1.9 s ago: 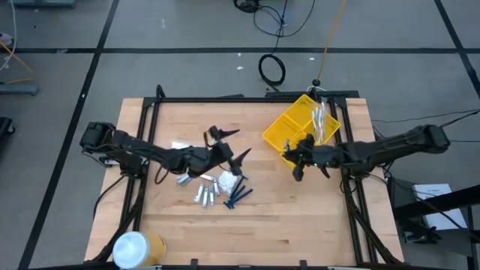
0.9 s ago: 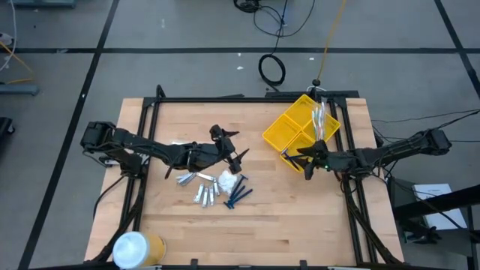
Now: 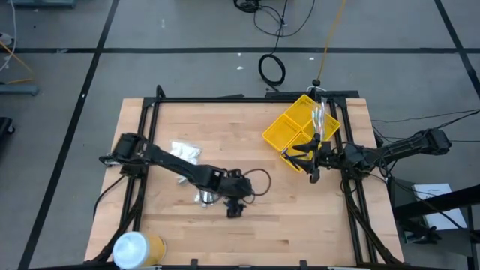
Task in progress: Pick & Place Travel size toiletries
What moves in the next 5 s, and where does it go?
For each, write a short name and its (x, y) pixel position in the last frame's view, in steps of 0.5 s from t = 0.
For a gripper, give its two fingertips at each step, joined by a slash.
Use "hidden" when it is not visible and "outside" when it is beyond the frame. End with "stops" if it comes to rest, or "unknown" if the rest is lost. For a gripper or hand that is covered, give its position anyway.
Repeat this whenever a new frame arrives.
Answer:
blue disposable razor: (241, 198) hidden hidden hidden (266, 163) (268, 160) (269, 158) (269, 159) (273, 160) (287, 159) (301, 157)
robot's left gripper: (246, 191)/(247, 208) (239, 195)/(242, 210) (233, 195)/(234, 204) (245, 193)/(245, 194) (262, 172)/(262, 172) (268, 161)/(268, 162) (271, 159)/(271, 161) (274, 163)/(274, 164) (274, 160)/(274, 166) (270, 151)/(273, 167) (257, 142)/(262, 156)
robot's right gripper: (291, 158)/(292, 147) (291, 158)/(292, 148) (291, 158)/(292, 148) (291, 158)/(292, 147) (289, 159)/(291, 149) (282, 161)/(283, 149) (272, 168)/(272, 155) (270, 165)/(270, 158) (270, 160)/(270, 159) (280, 145)/(281, 144) (298, 148)/(299, 147)

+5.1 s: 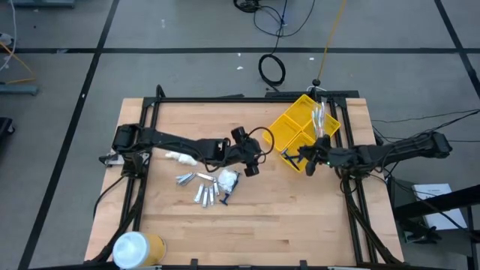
blue disposable razor: (229, 194) (229, 194) (229, 194) hidden hidden hidden hidden (255, 191) (269, 178) (273, 157) (272, 158)
robot's left gripper: (257, 141)/(261, 154) (256, 142)/(260, 154) (249, 152)/(252, 164) (229, 186)/(234, 198) (228, 198)/(232, 209) (233, 200)/(236, 212) (234, 199)/(236, 208) (240, 199)/(240, 200) (262, 180)/(262, 181) (268, 161)/(268, 162) (267, 161)/(267, 162)
robot's right gripper: (299, 149)/(299, 148) (295, 152)/(299, 145) (297, 143)/(302, 132) (296, 145)/(300, 133) (295, 148)/(299, 136) (295, 148)/(299, 136) (295, 148)/(299, 136) (294, 148)/(298, 137) (291, 154)/(294, 142) (283, 157)/(285, 143) (272, 166)/(272, 151)

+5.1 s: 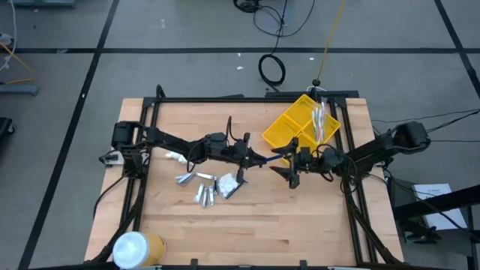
blue disposable razor: (272, 158) (272, 158) (275, 158) (285, 152) (298, 154) stops
blue disposable razor: (235, 189) (235, 189) (235, 189) (235, 189) (235, 189) (235, 189) (235, 189) hidden hidden (232, 180) (232, 180)
bag of cotton balls: (229, 184) (229, 184) (229, 184) (229, 184) (229, 184) (229, 184) (229, 184) (229, 183) (227, 178) (225, 171) hidden
small silver tube: (206, 177) (206, 177) (206, 177) (206, 177) (206, 177) (206, 177) (206, 177) hidden hidden hidden (192, 177)
robot's left gripper: (267, 162)/(267, 162) (267, 161)/(267, 162) (266, 157)/(266, 161) (249, 149)/(251, 162) (242, 157)/(246, 169) (244, 157)/(247, 169) (244, 166)/(247, 177) (239, 192)/(241, 203) (231, 185)/(234, 196) (222, 165)/(227, 175) (217, 156)/(224, 164)
robot's right gripper: (270, 166)/(270, 151) (267, 162)/(267, 155) (266, 157)/(266, 156) (280, 150)/(281, 149) (300, 149)/(301, 147) (297, 151)/(301, 147) (294, 137)/(301, 127) (292, 142)/(296, 131) (290, 145)/(294, 135) stops

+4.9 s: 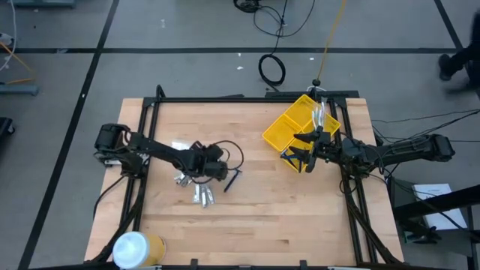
blue disposable razor: (232, 180) (232, 180) (241, 177) (250, 174) (259, 161) (263, 154) (264, 151) (265, 146) (275, 143) (294, 145) (301, 150)
robot's left gripper: (213, 152)/(221, 161) (225, 177)/(231, 186) (224, 179)/(230, 186) (239, 182)/(239, 182) (262, 159)/(262, 159) (264, 155)/(264, 155) (265, 156)/(265, 157) (265, 160)/(265, 162) (261, 152)/(263, 164) (244, 142)/(250, 154) (241, 141)/(248, 151)
robot's right gripper: (290, 146)/(293, 135) (290, 146)/(293, 135) (290, 146)/(293, 135) (290, 146)/(293, 135) (279, 156)/(281, 145) (271, 160)/(272, 147) (263, 158)/(264, 147) (263, 150)/(263, 148) (271, 140)/(271, 139) (296, 143)/(297, 142) (300, 148)/(301, 147)

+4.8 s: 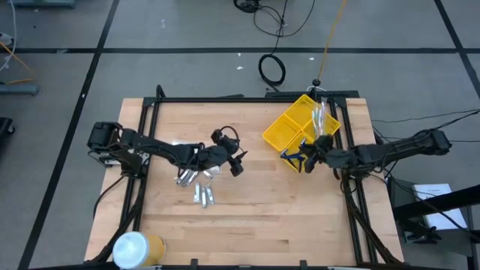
blue disposable razor: (301, 149) (301, 151) (301, 154) (302, 155) stops
bag of cotton balls: (213, 161) (213, 161) (213, 161) (213, 161) (213, 161) (213, 161) (213, 161) (220, 167) (223, 170) stops
bag of cotton balls: (189, 154) (189, 154) (189, 154) hidden hidden hidden hidden (215, 154) stops
robot's left gripper: (241, 141)/(248, 151) (241, 141)/(248, 151) (240, 141)/(247, 152) (239, 142)/(246, 152) (218, 149)/(225, 158) (178, 150)/(190, 154) (182, 156)/(193, 160) (206, 152)/(216, 157) (216, 147)/(224, 153) (181, 144)/(192, 148) (174, 150)/(185, 153)
robot's right gripper: (300, 146)/(301, 145) (299, 150)/(302, 147) (296, 151)/(301, 145) (299, 157)/(304, 151) (295, 156)/(297, 148) stops

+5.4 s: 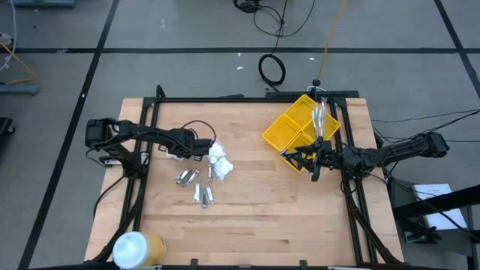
bag of cotton balls: (178, 151) (181, 149) hidden (259, 123) (275, 130) (284, 135) (290, 138) (291, 133) (293, 128) (298, 120) (304, 113)
robot's left gripper: (178, 151)/(181, 152) (195, 146)/(195, 147) (241, 133)/(241, 133) (261, 123)/(261, 123) (278, 134)/(278, 134) (284, 126)/(284, 126) (288, 144)/(288, 144) (289, 149)/(289, 149) (290, 159)/(290, 171) (277, 154)/(280, 171) (276, 152)/(280, 167)
robot's right gripper: (294, 157)/(295, 149) (294, 157)/(295, 149) (294, 157)/(295, 149) (294, 157)/(295, 149) (294, 156)/(295, 148) (295, 155)/(296, 147) (294, 148)/(297, 140) (293, 142)/(293, 142) (300, 129)/(300, 129) (311, 111)/(311, 111) (304, 110)/(307, 109)

